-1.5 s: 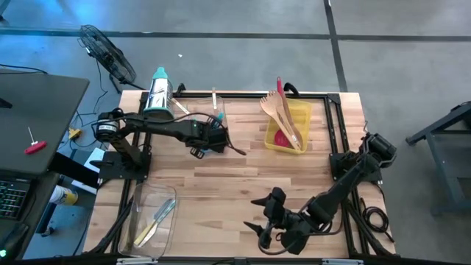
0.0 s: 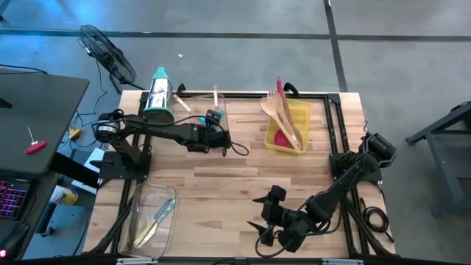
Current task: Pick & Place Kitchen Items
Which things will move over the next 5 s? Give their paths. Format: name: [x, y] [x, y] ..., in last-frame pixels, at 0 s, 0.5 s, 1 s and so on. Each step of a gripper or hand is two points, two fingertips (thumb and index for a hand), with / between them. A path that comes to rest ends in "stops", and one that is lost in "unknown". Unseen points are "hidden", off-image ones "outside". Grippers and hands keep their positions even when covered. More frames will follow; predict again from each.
robot's left gripper: [216, 119]/[212, 129] [212, 110]/[207, 117] [219, 125]/[218, 127] [228, 166]/[228, 166] [212, 171]/[212, 171] [188, 152]/[188, 152] [187, 160]/[187, 160] [188, 167]/[188, 167] [187, 167]/[187, 167] [196, 182]/[196, 182] [202, 168]/[202, 168]
robot's right gripper: [247, 221]/[253, 201] [248, 221]/[252, 201] [249, 219]/[251, 206] [257, 221]/[257, 221] [288, 200]/[288, 200] [303, 185]/[303, 185] [298, 173]/[298, 173] [295, 174]/[295, 174] [299, 170]/[299, 170] [297, 166]/[297, 166] [297, 166]/[297, 166]

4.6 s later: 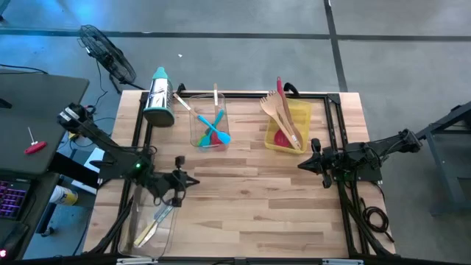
robot's left gripper: [200, 183]/[200, 183] [202, 165]/[202, 165] [201, 158]/[201, 158] [194, 155]/[194, 155] stops

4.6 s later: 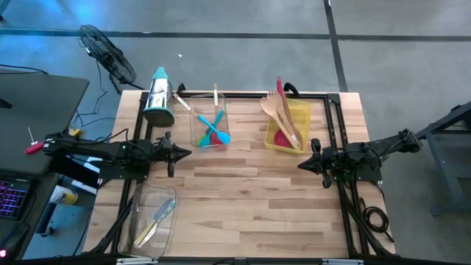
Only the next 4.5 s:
human hand: outside outside [0, 251]/[2, 248] outside outside outside outside [1, 239]/[13, 231] [1, 233]/[12, 230] [1, 230]/[11, 229]

